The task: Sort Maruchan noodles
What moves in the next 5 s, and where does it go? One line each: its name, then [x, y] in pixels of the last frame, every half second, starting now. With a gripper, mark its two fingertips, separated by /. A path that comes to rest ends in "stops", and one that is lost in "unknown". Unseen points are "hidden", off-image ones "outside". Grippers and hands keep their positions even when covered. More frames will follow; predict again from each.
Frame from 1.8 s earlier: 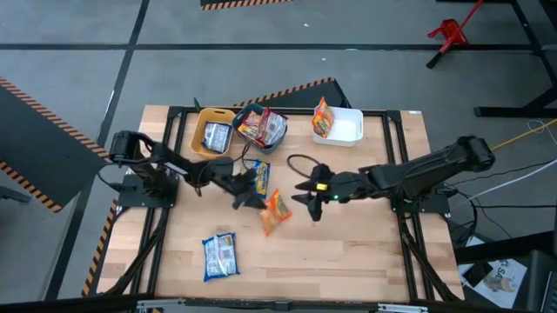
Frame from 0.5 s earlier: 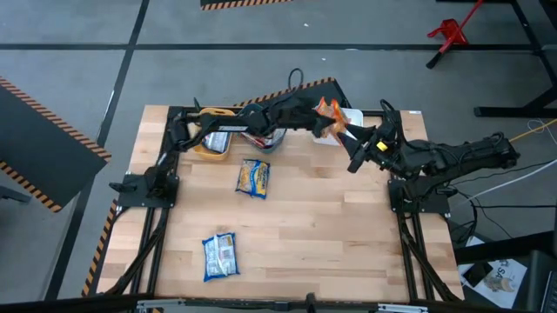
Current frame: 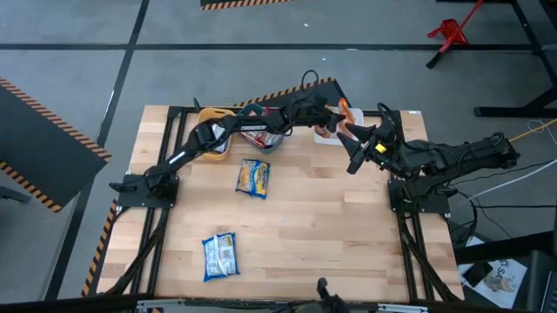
robot's left gripper: [345, 117]/[345, 117] [342, 112]/[342, 112] [338, 113]/[339, 113] [337, 100]/[340, 102] [317, 100]/[315, 101] [233, 117]/[236, 121] [226, 170]/[233, 174] [229, 183]/[237, 183] [234, 179]/[242, 178] [245, 181]/[253, 180] [254, 182]/[260, 181]
robot's right gripper: [338, 133]/[345, 125] [338, 134]/[345, 126] [338, 134]/[345, 127] [338, 135]/[345, 127] [337, 138]/[345, 129] [331, 144]/[339, 136] [314, 161]/[321, 153] [296, 167]/[303, 161] [282, 174]/[288, 168] [274, 183]/[279, 177] [266, 188]/[270, 181]

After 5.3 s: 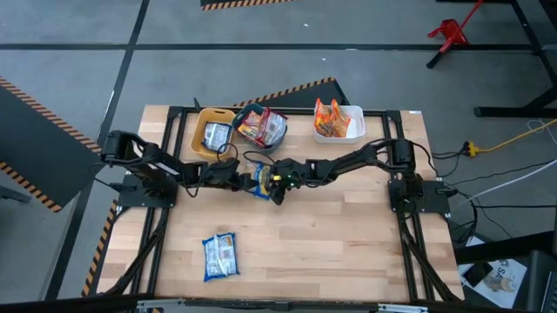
blue and yellow noodle packet: [259, 180] [262, 181] [261, 166] [252, 149] [230, 132] [219, 125] [217, 128] [216, 130] [215, 132] stops
robot's left gripper: [255, 184]/[260, 184] [259, 185]/[262, 185] [265, 181]/[266, 179] [251, 153]/[251, 150] [228, 141]/[230, 138] [210, 130]/[213, 128] [206, 130]/[211, 129] [211, 131]/[216, 130] [211, 130]/[216, 130] [206, 131]/[211, 131] [204, 119]/[209, 119]
robot's right gripper: [265, 188]/[269, 181] [272, 193]/[276, 185] [296, 180]/[300, 171] [310, 169]/[315, 160] stops

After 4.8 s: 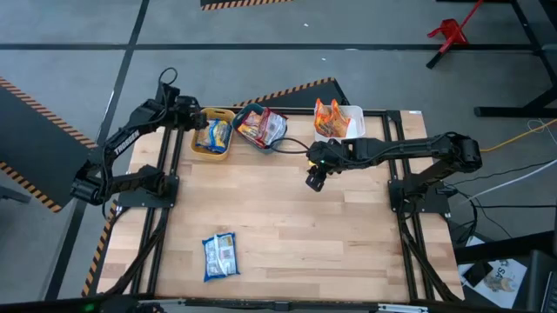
blue and white noodle packet: [220, 256] [220, 256] [220, 256] [220, 256] [220, 256] [220, 257] [220, 259] [229, 257] [248, 252] [257, 253] [264, 257]
robot's left gripper: [204, 125]/[209, 125] [216, 140]/[220, 139] [198, 182]/[203, 181] [199, 207]/[205, 209] [192, 229]/[198, 232] [198, 253]/[204, 256] [198, 258]/[205, 262] [212, 264]/[218, 267] [233, 246]/[239, 248] [246, 244]/[254, 246] [258, 248]/[264, 253]
robot's right gripper: [308, 171]/[313, 162] [307, 172]/[312, 164] [302, 178]/[306, 170] [295, 181]/[300, 173] [281, 205]/[286, 198] [268, 224]/[273, 217] [260, 233]/[264, 226] [260, 238]/[265, 231] [263, 240]/[267, 233] [268, 245]/[273, 238] [281, 259]/[288, 254]

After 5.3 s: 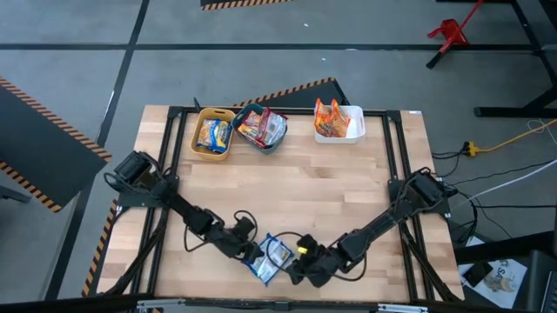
blue and white noodle packet: [268, 259] [268, 260] [268, 261] [271, 269] [285, 246] [278, 190] [234, 142] [205, 121] [199, 128] [207, 133] [208, 132]
robot's left gripper: [259, 249]/[265, 254] [262, 250]/[267, 255] [261, 257]/[265, 261] [266, 264]/[267, 266] [277, 241]/[277, 241] [269, 189]/[269, 189] [221, 135]/[221, 135] [198, 126]/[198, 126] [191, 126]/[191, 126] [203, 132]/[203, 132] [220, 126]/[226, 129]
robot's right gripper: [286, 267]/[292, 263] [278, 258]/[285, 253] [278, 256]/[284, 251] [290, 248]/[297, 242] [318, 216]/[326, 209] [328, 206]/[336, 199] [333, 199]/[342, 192] stops

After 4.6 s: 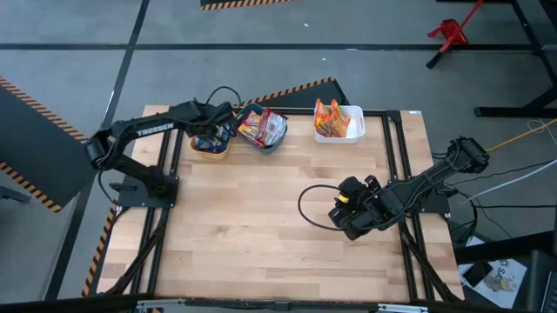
robot's left gripper: [206, 132]/[207, 133] [223, 126]/[228, 129] [248, 105]/[251, 109] [214, 98]/[212, 107] [208, 127]/[206, 135] [204, 152]/[202, 158] [219, 167]/[217, 172] stops
robot's right gripper: [335, 198]/[343, 190] [335, 198]/[343, 190] [323, 172]/[330, 163] [376, 120]/[382, 109] [389, 132]/[392, 126] [365, 151]/[368, 147] [352, 167]/[353, 160] stops

